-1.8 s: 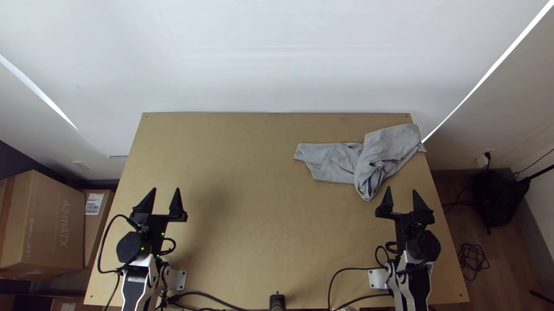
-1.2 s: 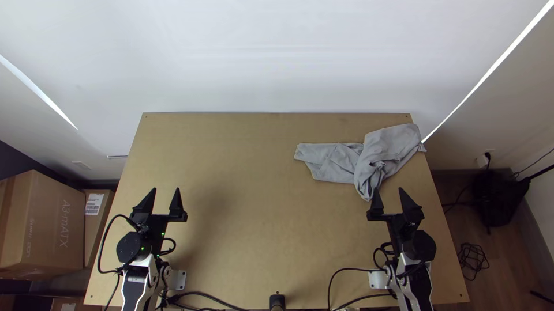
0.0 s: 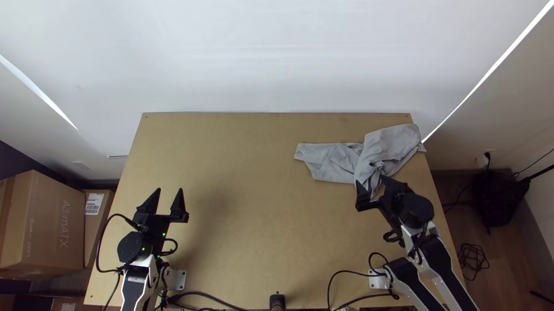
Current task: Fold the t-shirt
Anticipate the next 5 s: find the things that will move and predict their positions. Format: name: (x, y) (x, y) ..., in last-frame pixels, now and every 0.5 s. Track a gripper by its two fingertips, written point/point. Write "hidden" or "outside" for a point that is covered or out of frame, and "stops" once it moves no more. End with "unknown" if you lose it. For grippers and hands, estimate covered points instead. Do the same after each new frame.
robot's left gripper: (162, 188)/(186, 190) (163, 189)/(187, 190) (163, 189)/(187, 190) (163, 189)/(187, 190) (164, 189)/(188, 190) (172, 188)/(195, 193) (191, 178)/(214, 188) (238, 164)/(258, 180) (279, 154)/(299, 164) (303, 164)/(322, 172) (313, 173)/(331, 183)
robot's right gripper: (354, 180)/(380, 173) (338, 182)/(361, 181) (338, 174)/(360, 177) (347, 171)/(369, 178) (361, 167)/(382, 177) (394, 159)/(413, 174) (413, 160)/(431, 178) (418, 165)/(435, 183) (421, 166)/(438, 184) (414, 165)/(431, 182) (413, 166)/(430, 183)

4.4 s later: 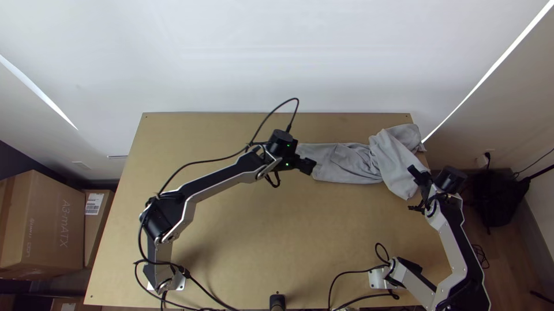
grey t-shirt: (371, 161) (371, 161) (371, 161) (371, 161) (345, 168) (319, 175) (306, 178) stops
robot's left gripper: (300, 158)/(319, 166) (311, 173)/(330, 183) (314, 175)/(332, 184) (313, 180)/(331, 189) (271, 177)/(289, 183) (238, 188)/(238, 188) (215, 187)/(232, 190) (214, 188)/(231, 191) (216, 189)/(233, 192) (223, 190)/(226, 191) (223, 190)/(226, 191)
robot's right gripper: (415, 164)/(432, 181) (413, 166)/(430, 183) (412, 164)/(430, 181) (413, 163)/(430, 180) (403, 164)/(421, 180) (370, 171)/(390, 179) (355, 169)/(372, 179) (368, 163)/(384, 176) (359, 180)/(374, 197) (354, 181)/(368, 198) (345, 185)/(360, 201)

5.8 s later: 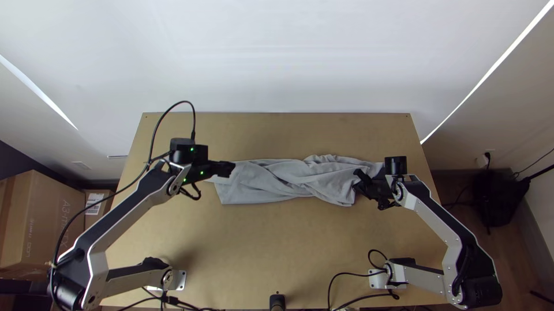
grey t-shirt: (299, 180) (299, 180) (299, 180) (299, 180) (299, 180) (299, 180) (299, 180) (299, 180) (297, 173) (299, 155) (303, 171)
robot's left gripper: (219, 165)/(239, 167) (234, 181)/(253, 183) (237, 183)/(256, 185) (238, 181)/(257, 184) (239, 179)/(257, 183) (238, 178)/(257, 183) (239, 180)/(258, 186) (229, 169)/(248, 173) (202, 144)/(202, 144) (167, 135)/(167, 135) (195, 196)/(214, 206)
robot's right gripper: (345, 178)/(360, 193) (349, 175)/(363, 190) (350, 173)/(365, 188) (350, 174)/(365, 189) (351, 174)/(365, 190) (351, 175)/(365, 190) (351, 175)/(365, 190) (356, 174)/(372, 189) (379, 144)/(398, 158) (400, 115)/(419, 130) (394, 127)/(413, 142)

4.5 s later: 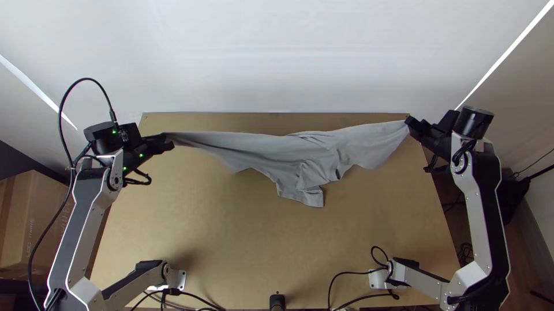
grey t-shirt: (299, 155) (303, 171) (294, 179) (291, 182) (290, 182) (289, 182) (289, 182) (287, 182) (277, 178) (270, 144) (264, 103)
robot's left gripper: (167, 135)/(167, 135) (195, 196)/(214, 206) (202, 225)/(217, 240) (206, 175)/(224, 184) (220, 153)/(238, 158) (229, 155)/(247, 160) (233, 159)/(251, 164) (232, 156)/(250, 161) (204, 135)/(225, 136) (175, 101)/(175, 101) (114, 28)/(119, 28)
robot's right gripper: (400, 115)/(419, 130) (394, 127)/(413, 142) (390, 135)/(410, 149) (387, 140)/(406, 154) (376, 143)/(396, 157) (374, 144)/(393, 158) (374, 144)/(393, 158) (372, 147)/(391, 161) (376, 148)/(395, 161) (377, 104)/(399, 115) (398, 41)/(425, 50)

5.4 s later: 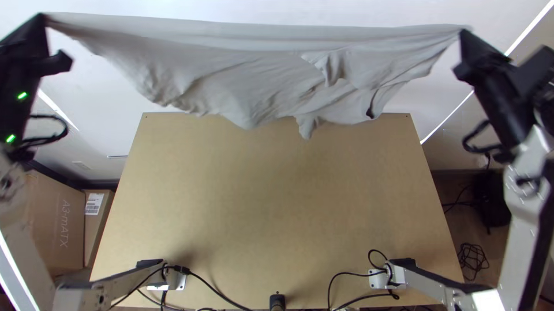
grey t-shirt: (259, 70) (269, 148) (279, 226) (283, 229) (284, 214) (285, 188) (284, 181) stops
robot's left gripper: (39, 12)/(45, 11) outside (145, 170)/(145, 170) (175, 163)/(198, 162) (196, 140)/(199, 139) (201, 118)/(201, 118) (186, 117)/(205, 112) (158, 105)/(181, 98) (151, 126)/(176, 120) (152, 136)/(178, 130) (153, 136)/(178, 131)
robot's right gripper: (452, 17)/(481, 30) outside (376, 135)/(398, 138) (347, 138)/(367, 144) (332, 124)/(351, 130) (336, 100)/(354, 107) (349, 92)/(368, 100) (377, 120)/(400, 132) (374, 181)/(395, 194) (362, 193)/(381, 204) (355, 196)/(373, 206)

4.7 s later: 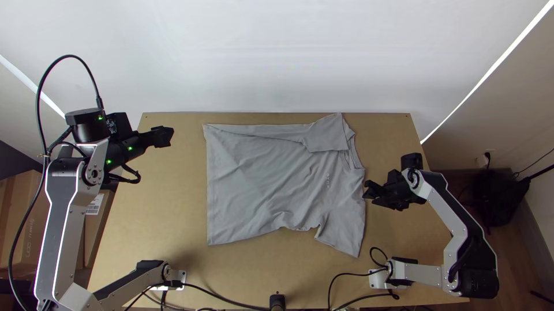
grey t-shirt: (284, 181) (284, 181) (284, 181) (284, 181) (284, 181) (284, 181) (285, 179) (286, 168) (284, 143) (282, 110) (272, 79)
robot's left gripper: (152, 136)/(178, 131) (153, 136)/(178, 131) (170, 198)/(193, 205) (190, 228)/(207, 245) (198, 236)/(214, 253) (205, 235)/(221, 251) (202, 225)/(220, 240) (191, 189)/(194, 190) (170, 138)/(170, 138) (146, 72)/(146, 72) (109, 33)/(145, 32)
robot's right gripper: (358, 193)/(376, 203) (352, 199)/(371, 209) (351, 198)/(370, 207) (347, 196)/(366, 205) (347, 195)/(366, 204) (348, 195)/(366, 204) (355, 191)/(373, 201) (367, 176)/(386, 186) (385, 128)/(408, 134) (403, 54)/(431, 60) (418, 10)/(450, 18)

